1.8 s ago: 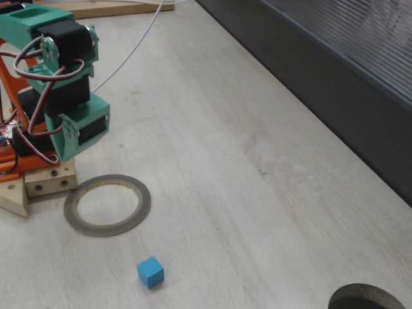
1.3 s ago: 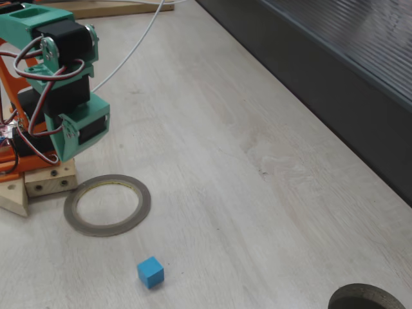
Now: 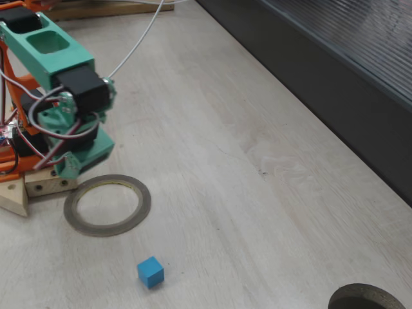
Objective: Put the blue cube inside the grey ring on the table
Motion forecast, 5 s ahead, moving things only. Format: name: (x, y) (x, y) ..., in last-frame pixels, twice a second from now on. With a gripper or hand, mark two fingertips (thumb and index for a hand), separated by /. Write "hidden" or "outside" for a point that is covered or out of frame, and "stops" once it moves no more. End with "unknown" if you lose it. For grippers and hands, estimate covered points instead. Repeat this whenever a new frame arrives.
human hand on the left: outside outside outside outside outside outside outside outside outside (46, 2)/(51, 9) (54, 5)/(59, 15)
human hand on the right: (46, 1)/(40, 5) (55, 2)/(48, 7) (63, 2)/(55, 10) (70, 3)/(60, 14) (74, 5)/(64, 17) (77, 5)/(67, 17) (80, 4)/(71, 15) (81, 3)/(72, 14) (82, 3)/(73, 12) (83, 3)/(74, 11) (79, 2)/(69, 11)
gripper: (72, 176)/(72, 176) (82, 210)/(82, 210) (95, 233)/(95, 233) (108, 259)/(108, 259) (119, 279)/(119, 279) (128, 295)/(128, 295) (131, 296)/(131, 296) (131, 296)/(131, 296) (146, 287)/(146, 287) stops

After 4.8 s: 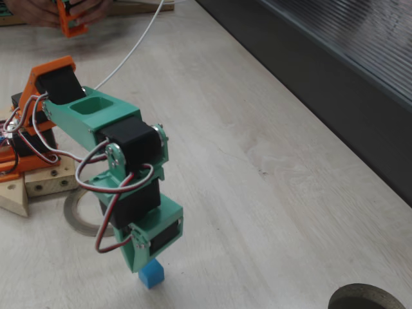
blue cube: (151, 272) (151, 272) (151, 272) (151, 272) (148, 270) (141, 263) (135, 258) (134, 251) (133, 238) (135, 229) (111, 187)
human hand on the left: (55, 5)/(61, 15) (53, 4)/(57, 14) (53, 6)/(59, 18) (56, 11)/(63, 23) (60, 14)/(68, 28) (59, 10)/(67, 25) (58, 8)/(65, 22) (58, 8)/(66, 23) outside outside outside
gripper: (146, 287)/(146, 287) (146, 287)/(146, 287) (133, 270)/(104, 288) (131, 267)/(94, 289) (128, 272)/(94, 294) (128, 272)/(93, 294) (127, 273)/(118, 279) (127, 273)/(118, 279) (131, 265)/(121, 272) (134, 256)/(124, 262) (110, 208)/(101, 213)

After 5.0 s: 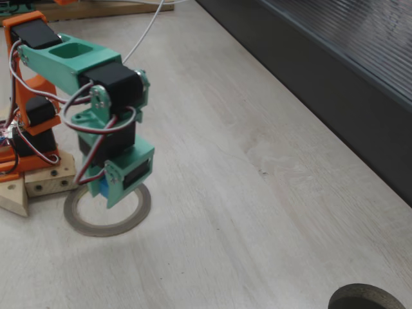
blue cube: (111, 187) (105, 178) (99, 185) (107, 192) (105, 194) (97, 192) (105, 199) (107, 200) (109, 197) (111, 192) (112, 192)
human hand on the right: outside (79, 1)/(75, 3) (71, 1)/(65, 6) (72, 1)/(66, 6) (72, 1)/(66, 6) (70, 1)/(62, 7) (72, 2)/(65, 9) (72, 2)/(66, 9) (73, 2)/(67, 9) (75, 2)/(68, 8) (70, 2)/(62, 9)
gripper: (110, 208)/(101, 213) (103, 187)/(96, 192) (100, 197)/(93, 202) (108, 206)/(101, 211) (106, 207)/(99, 213) (98, 204)/(91, 209) (109, 215)/(102, 221) (109, 215)/(102, 221) (109, 216)/(102, 221) (117, 213)/(110, 218) (117, 213)/(110, 218)

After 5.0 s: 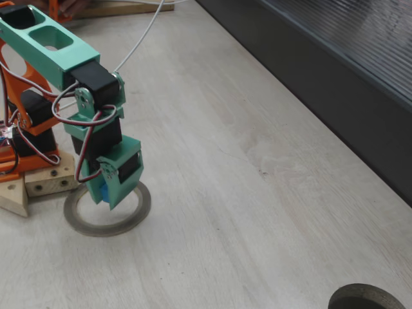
blue cube: (112, 192) (100, 191) (105, 194) (109, 199) (110, 202) stops
gripper: (117, 213)/(110, 218) (106, 209)/(99, 214) (106, 209)/(99, 214) (106, 210)/(91, 221) (106, 210)/(91, 221) (112, 206)/(96, 218) (102, 191)/(85, 202) (93, 178)/(76, 189) (100, 174)/(93, 179) (95, 168)/(95, 168) (93, 166)/(93, 166)

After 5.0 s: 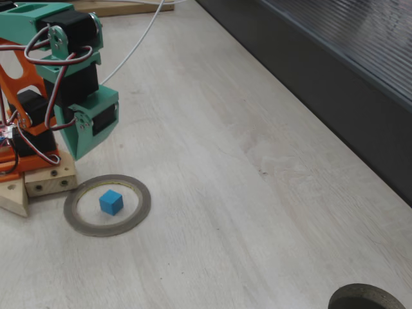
gripper: (93, 166)/(93, 166) (85, 162)/(85, 162) (75, 159)/(75, 159) (69, 158)/(69, 158) (80, 170)/(80, 170) (76, 172)/(76, 172) stops

